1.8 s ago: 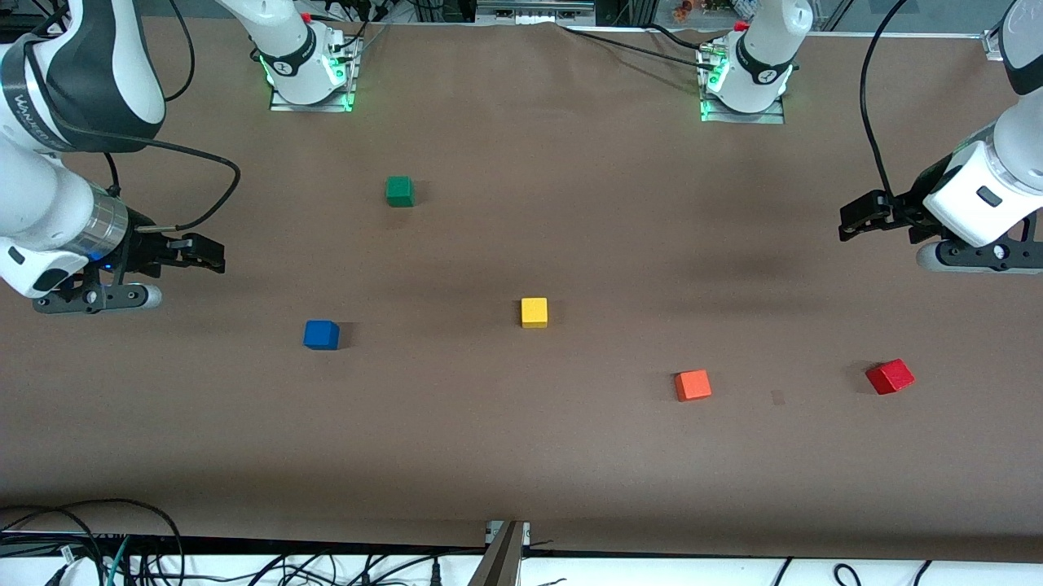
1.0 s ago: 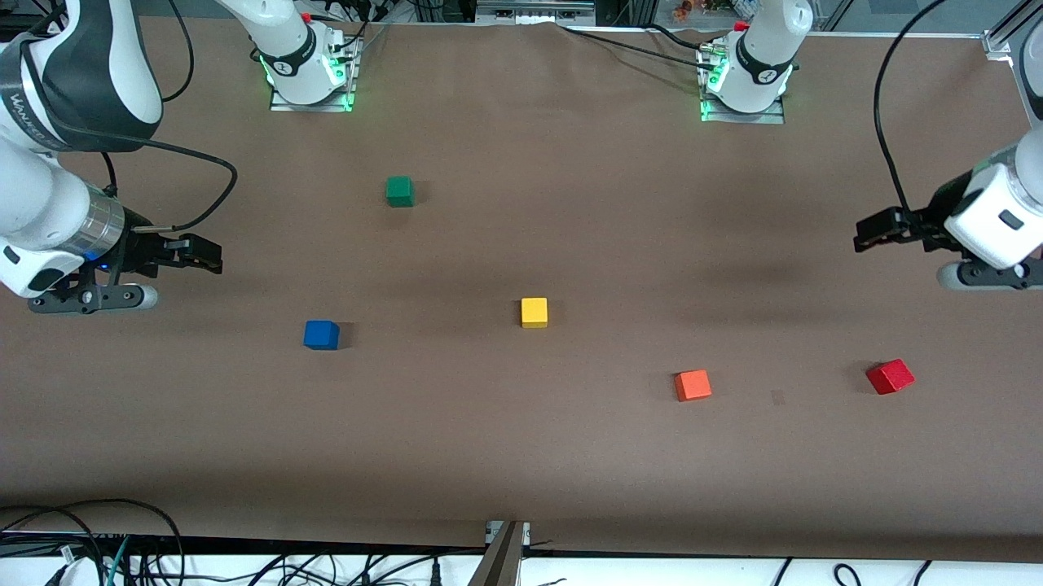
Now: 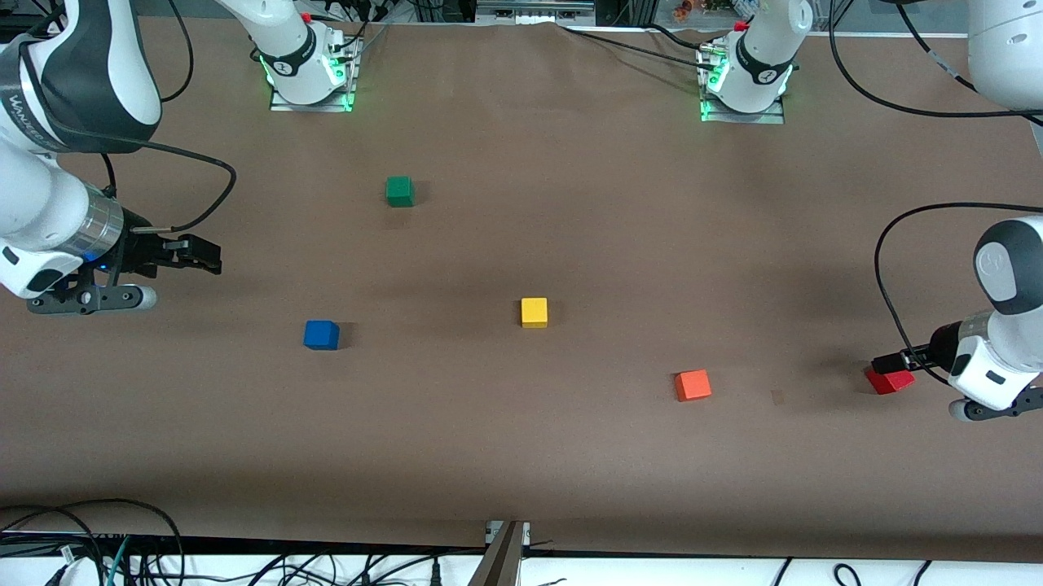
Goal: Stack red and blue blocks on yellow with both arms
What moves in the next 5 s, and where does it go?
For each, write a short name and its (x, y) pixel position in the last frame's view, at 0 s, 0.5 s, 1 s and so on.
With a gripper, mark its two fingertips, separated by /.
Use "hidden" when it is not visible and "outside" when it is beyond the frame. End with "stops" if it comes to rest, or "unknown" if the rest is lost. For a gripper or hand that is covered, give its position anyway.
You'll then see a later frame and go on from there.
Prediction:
red block: (890, 376) (890, 376) (890, 376) (890, 376) (890, 376) (869, 377) hidden hidden (541, 300) (534, 303) (533, 303)
robot's left gripper: (875, 366)/(924, 356) (882, 388)/(928, 377) (894, 395)/(934, 378) (884, 394)/(922, 376) (879, 386)/(908, 373) (865, 383)/(889, 375) (724, 368)/(754, 370) (559, 299)/(587, 301) (521, 297)/(548, 298) (514, 304)/(540, 304) (515, 306)/(541, 306)
robot's right gripper: (158, 273)/(217, 269) (158, 273)/(217, 269) (158, 273)/(217, 269) (158, 273)/(217, 269) (184, 302)/(240, 295) (246, 358)/(293, 352) (273, 349)/(316, 345) (288, 345)/(330, 341) (294, 342)/(334, 338) (305, 341)/(330, 338) (299, 346)/(324, 343)

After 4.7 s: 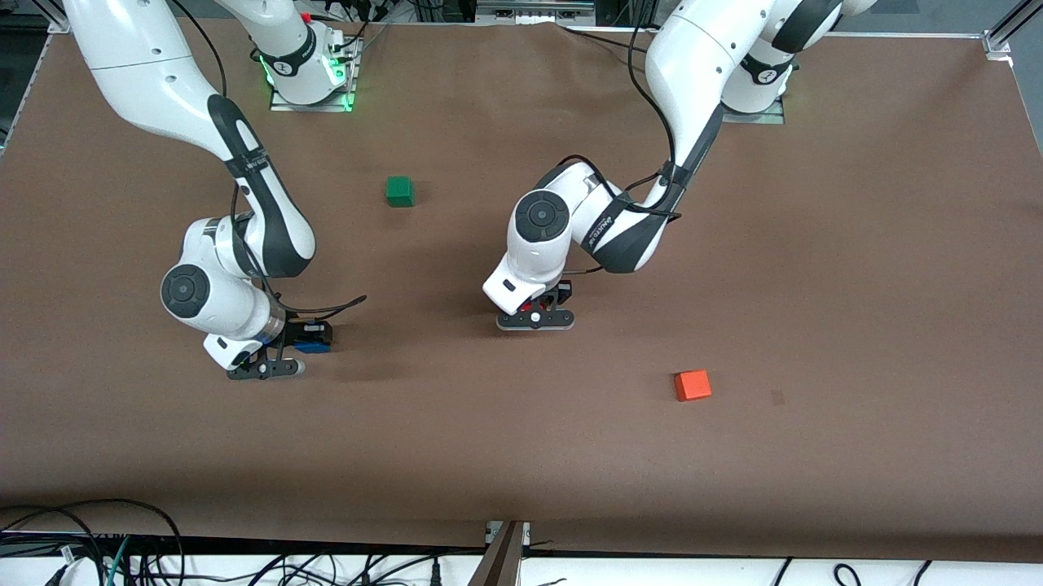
blue block: (313, 337) (321, 334) (328, 330) (343, 325) (354, 323) (397, 316) (485, 290) (533, 276) (536, 285) (534, 289) (533, 293)
robot's left gripper: (514, 305)/(540, 305) (517, 307)/(543, 306) (518, 307)/(544, 306) (518, 307)/(544, 306) (523, 306)/(569, 303) (623, 330)/(679, 326) (824, 342)/(889, 339) (873, 311)/(941, 312) (868, 287)/(933, 287) (853, 253)/(917, 252) (851, 255)/(913, 253)
robot's right gripper: (303, 343)/(327, 341) (289, 343)/(315, 340) (299, 337)/(327, 334) (333, 329)/(362, 327) (337, 327)/(366, 326) (368, 323)/(396, 325) (481, 290)/(508, 296) (523, 275)/(551, 281) (528, 295)/(555, 299) stops

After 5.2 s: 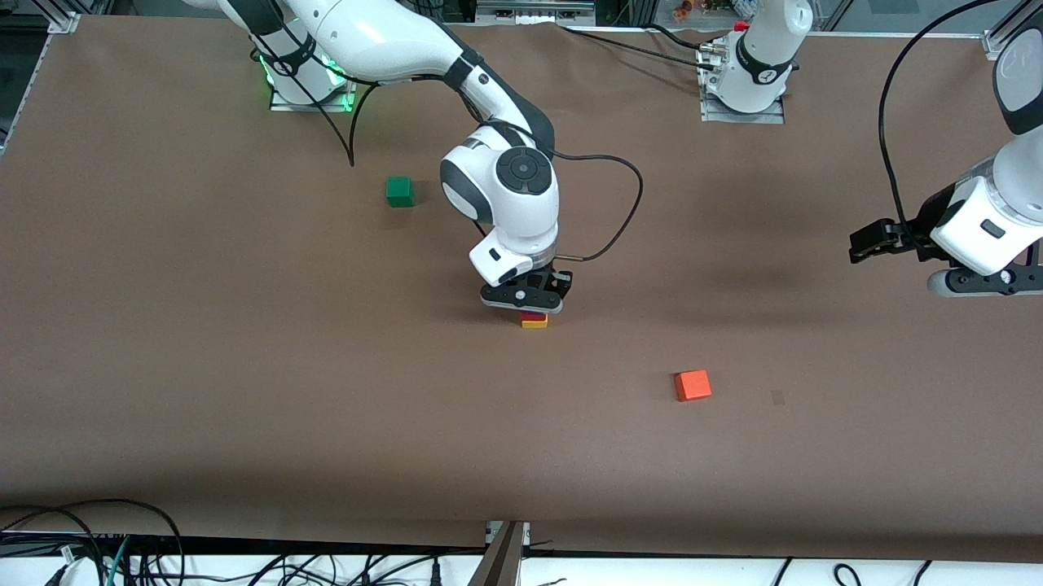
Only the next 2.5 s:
robot's right gripper: (519, 298)/(546, 302) (518, 298)/(547, 302) (506, 295)/(553, 302) (391, 297)/(446, 308) (198, 239)/(255, 248) (138, 203)/(199, 206)

